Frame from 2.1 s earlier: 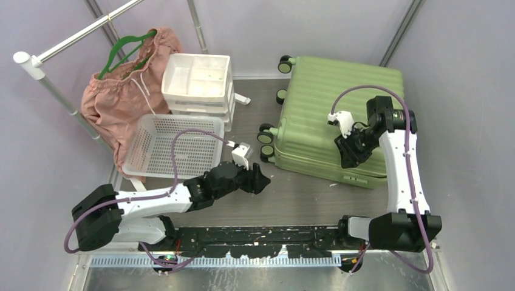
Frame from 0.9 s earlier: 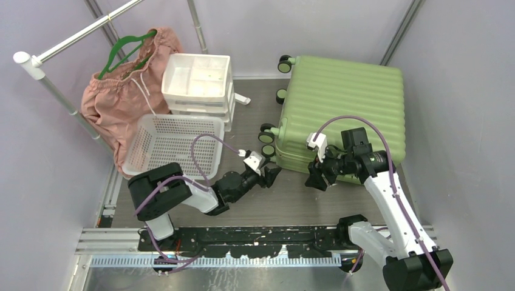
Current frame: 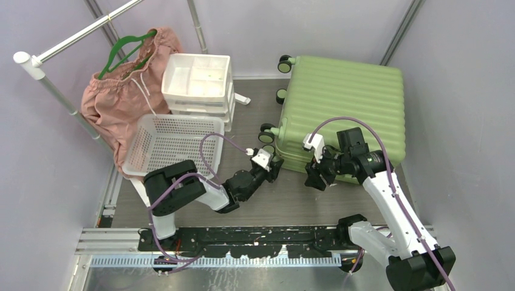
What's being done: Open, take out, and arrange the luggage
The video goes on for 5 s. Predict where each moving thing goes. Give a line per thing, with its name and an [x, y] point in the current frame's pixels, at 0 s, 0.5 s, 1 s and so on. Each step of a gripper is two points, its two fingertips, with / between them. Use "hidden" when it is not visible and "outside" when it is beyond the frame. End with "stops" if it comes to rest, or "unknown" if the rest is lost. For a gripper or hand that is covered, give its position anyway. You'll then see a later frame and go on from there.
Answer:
robot's left gripper: [276, 154]/[283, 159] [279, 156]/[280, 156] [277, 153]/[278, 153] [272, 150]/[272, 150] [270, 145]/[270, 145] [270, 140]/[270, 140] [269, 136]/[270, 136] [240, 150]/[251, 152] [235, 162]/[247, 165] [232, 169]/[244, 173] [237, 174]/[246, 179]
robot's right gripper: [305, 183]/[311, 171] [305, 183]/[311, 171] [305, 183]/[311, 171] [306, 181]/[313, 169] [307, 180]/[314, 169] [307, 180]/[314, 169] [306, 182]/[312, 170] [305, 181]/[307, 158] [267, 140]/[272, 115] [262, 138]/[268, 117] [265, 138]/[267, 126]

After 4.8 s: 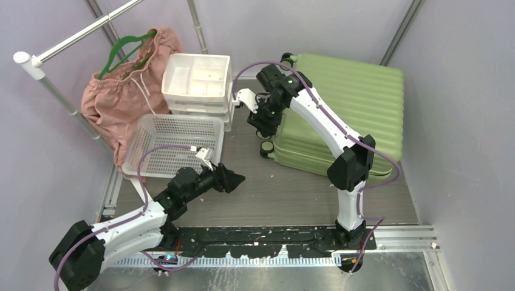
green hard-shell suitcase: [339, 117] [347, 124] [358, 137] stops
robot's left gripper: [234, 172]/[244, 176] [248, 180]/[256, 191] [278, 185]/[282, 201] [296, 179]/[303, 193] [305, 181]/[309, 187] [309, 188]/[309, 189] [305, 183]/[305, 183] [293, 163]/[294, 164] [288, 146]/[288, 147] [283, 132]/[284, 132] [280, 120]/[281, 120]
robot's right gripper: [263, 136]/[266, 125] [278, 160]/[277, 148] [308, 193]/[302, 180] stops

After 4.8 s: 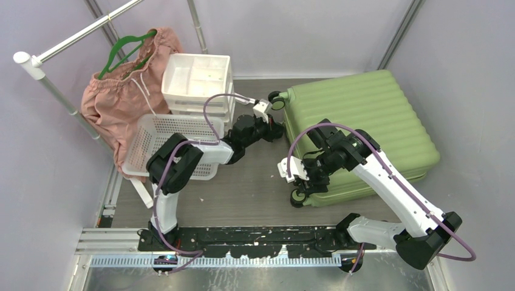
robot's left gripper: [281, 125]/[282, 126] [279, 115]/[280, 116] [278, 112]/[280, 112] [264, 114]/[273, 116] [260, 122]/[273, 133] [250, 123]/[262, 135] [244, 126]/[258, 139] [251, 97]/[264, 113] [255, 90]/[264, 104] [265, 94]/[273, 112] [274, 90]/[280, 103]
robot's right gripper: [305, 194]/[300, 179] [305, 194]/[299, 179] [304, 193]/[299, 179] [304, 194]/[299, 179] [303, 198]/[297, 179] [293, 184]/[287, 156] [303, 174]/[308, 147] [303, 157]/[310, 133] [316, 164]/[327, 142] [321, 166]/[334, 144] [326, 167]/[342, 147]

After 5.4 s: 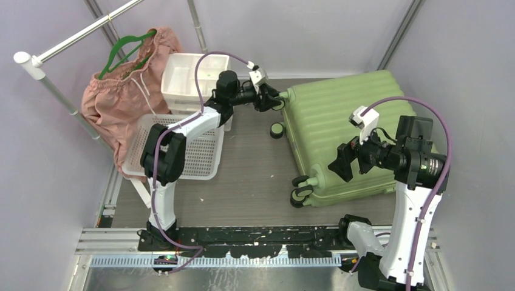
green hard-shell suitcase: [358, 137] [348, 140] [339, 142] [334, 135] [329, 127] [324, 120] [325, 121] [331, 121] [343, 121] stops
robot's left gripper: [278, 93]/[282, 102] [270, 100]/[276, 108] [256, 115]/[263, 122] [253, 119]/[260, 126] [251, 122]/[258, 128] [247, 124]/[255, 128] [250, 125]/[258, 129] [257, 130]/[266, 134] [273, 133]/[281, 137] [268, 136]/[283, 146] [243, 152]/[255, 166]
robot's right gripper: [330, 165]/[349, 148] [350, 146]/[377, 140] [396, 137]/[417, 141] [419, 165]/[423, 166] [399, 157]/[402, 158] [388, 117]/[392, 117] [373, 131]/[387, 129] [348, 143]/[361, 136] [351, 157]/[374, 150] [351, 162]/[377, 157] [341, 159]/[361, 142]

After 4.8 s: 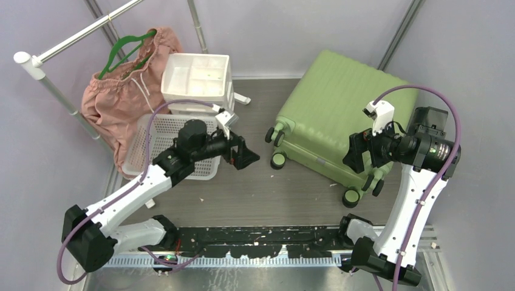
robot's left gripper: [246, 142]/[260, 157] [242, 153]/[253, 168] [240, 149]/[251, 163] [237, 151]/[249, 164] [244, 153]/[252, 162] [264, 147]/[271, 155] [268, 143]/[274, 150] [275, 140]/[277, 143] [276, 142]/[277, 143] [271, 136]/[271, 136] [272, 128]/[273, 128]
robot's right gripper: [344, 160]/[368, 148] [327, 156]/[335, 129] [293, 148]/[281, 124] [284, 142]/[269, 122] [277, 141]/[267, 130] stops

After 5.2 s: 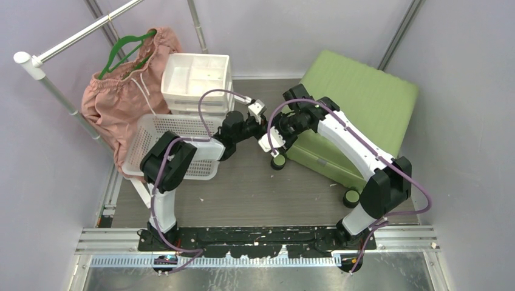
green hard-shell suitcase: [346, 121] [349, 121] [351, 121] [352, 121] [352, 121] [352, 121] [352, 121] [351, 121] [342, 122] [333, 123] [331, 123]
robot's left gripper: [274, 125]/[274, 126] [279, 120]/[280, 121] [279, 114]/[283, 116] [248, 89]/[260, 93] [255, 115]/[271, 123] [263, 137]/[281, 147] [270, 133]/[287, 142] [274, 131]/[286, 138] [256, 133]/[263, 137] [248, 127]/[255, 131] [246, 128]/[253, 130]
robot's right gripper: [278, 141]/[269, 129] [278, 142]/[269, 130] [281, 141]/[272, 127] [283, 149]/[275, 122] [323, 124]/[339, 102] [345, 127]/[370, 113] [339, 131]/[363, 120] [336, 135]/[359, 123] [334, 139]/[356, 128] [343, 133]/[368, 127] [384, 122]/[406, 128]

